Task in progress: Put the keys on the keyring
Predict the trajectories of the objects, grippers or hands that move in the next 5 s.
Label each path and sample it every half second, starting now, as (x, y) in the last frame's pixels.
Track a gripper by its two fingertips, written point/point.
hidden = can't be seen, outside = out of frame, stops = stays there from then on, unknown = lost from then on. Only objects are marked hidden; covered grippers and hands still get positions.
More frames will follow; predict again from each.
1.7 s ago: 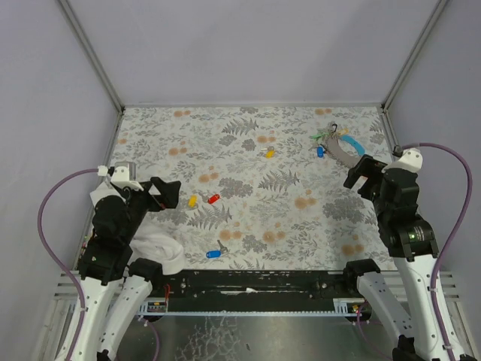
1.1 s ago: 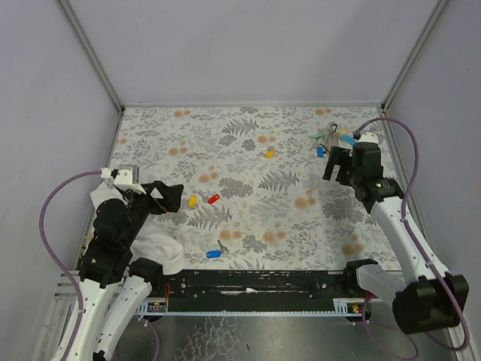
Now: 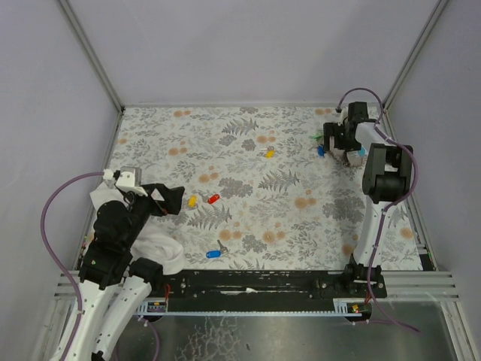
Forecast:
large metal keyring with blue handle and tagged keys: (343, 147) (318, 183) (292, 219) (290, 223) (289, 225) (289, 225) (290, 224) (292, 221) (282, 216) (267, 217) (264, 218)
robot's left gripper: (157, 184)/(184, 187) (161, 185)/(187, 190) (184, 192)/(204, 198) (202, 207)/(218, 205) (202, 207)/(217, 200) (202, 206)/(217, 198) (203, 207)/(217, 199) (206, 210)/(221, 203) (218, 212)/(233, 209) (231, 210)/(245, 221) (236, 203)/(249, 218)
robot's right gripper: (324, 151)/(344, 151) (311, 179)/(327, 180) (276, 227)/(293, 222) (274, 226)/(295, 219) (266, 217)/(275, 212) (268, 220)/(273, 218) (268, 219)/(275, 216) (274, 217)/(274, 217) (272, 211)/(272, 211) (269, 216)/(269, 216) (264, 215)/(264, 215)

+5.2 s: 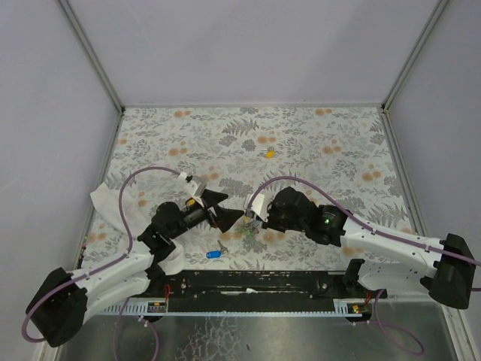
robot's left gripper: (229, 195)/(244, 210) (235, 206)/(247, 225) (247, 212)/(255, 230) (252, 217)/(257, 228) (255, 219)/(257, 222) (252, 216)/(254, 218) stops
robot's right gripper: (264, 215)/(264, 215) (263, 216)/(263, 216) (262, 218)/(262, 218) (262, 218)/(262, 218) (262, 216)/(262, 214) (263, 212)/(268, 205) (262, 231)/(267, 218) (255, 224)/(257, 214) (252, 218)/(253, 210) (252, 216)/(253, 210) (252, 212)/(254, 206)

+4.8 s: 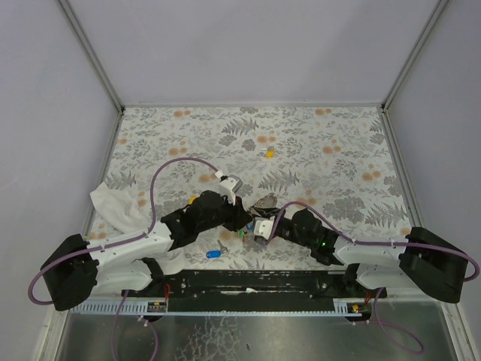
robot's left gripper: (250, 217)/(253, 218) (250, 217)/(253, 218) (250, 217)/(253, 218) (242, 217)/(252, 223) (236, 208)/(247, 220) (240, 208)/(248, 219) (252, 207)/(257, 218) (256, 212)/(257, 217) (256, 214)/(257, 220) (257, 217)/(257, 217) (254, 219)/(254, 219)
robot's right gripper: (253, 214)/(254, 208) (252, 210)/(254, 204) (252, 210)/(253, 207) (254, 210)/(254, 210) (259, 207)/(259, 207) (258, 209)/(258, 209) (258, 212)/(258, 212) (257, 214)/(257, 214) (257, 216)/(257, 216) (258, 219)/(258, 219) (260, 216)/(260, 213)

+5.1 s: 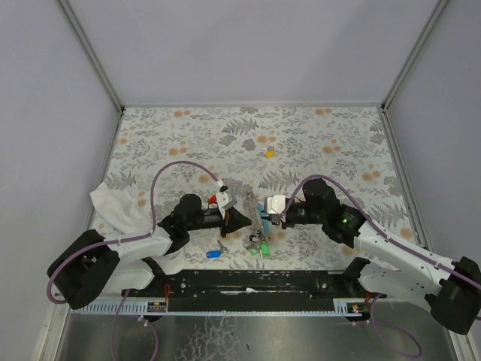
robot's right gripper: (261, 217)/(261, 212) (259, 220)/(260, 214) (255, 221)/(255, 216) (254, 220)/(254, 220) (258, 215)/(258, 215) (261, 219)/(261, 219) (260, 221)/(260, 221) (260, 221)/(260, 221) (260, 220)/(260, 220) (259, 225)/(264, 199) (255, 219)/(267, 196)

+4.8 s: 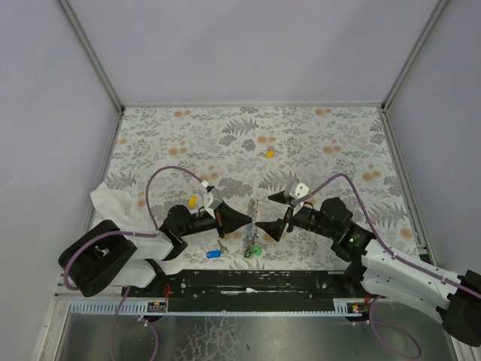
robot's right gripper: (256, 222)/(267, 198) (258, 218)/(263, 203) (254, 222)/(255, 214) (252, 220)/(252, 219) (253, 217)/(253, 217) (258, 219)/(258, 219) (257, 221)/(257, 221) (258, 219)/(258, 216) (259, 226)/(260, 219) (255, 223)/(255, 219) (254, 223)/(254, 223)

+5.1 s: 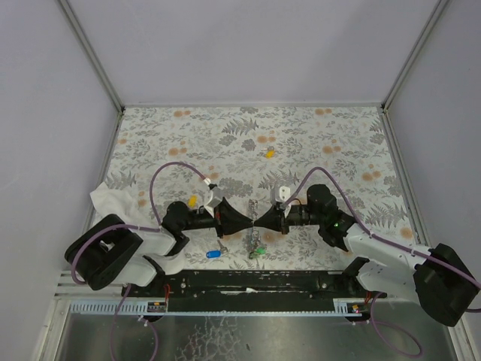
large metal keyring with blue handle and tagged keys: (254, 228) (255, 224) (252, 226) (252, 227) (254, 226) (256, 225) (256, 225) (254, 226) (253, 226) (255, 228) (242, 224)
robot's left gripper: (253, 219)/(254, 222) (239, 204)/(245, 213) (219, 206)/(230, 209) (219, 209)/(231, 212) (220, 210)/(232, 212) (236, 213)/(244, 217) (243, 218)/(248, 226) (255, 218)/(257, 225) (257, 222)/(257, 224) (253, 222)/(253, 222) (243, 214)/(243, 214)
robot's right gripper: (254, 223)/(254, 223) (257, 217)/(257, 217) (255, 222)/(255, 222) (257, 220)/(257, 220) (264, 216)/(264, 216) (262, 219)/(262, 219) (260, 222)/(260, 222) (259, 223)/(259, 223) (259, 223)/(259, 223) (260, 226)/(260, 221) (260, 218)/(261, 213)

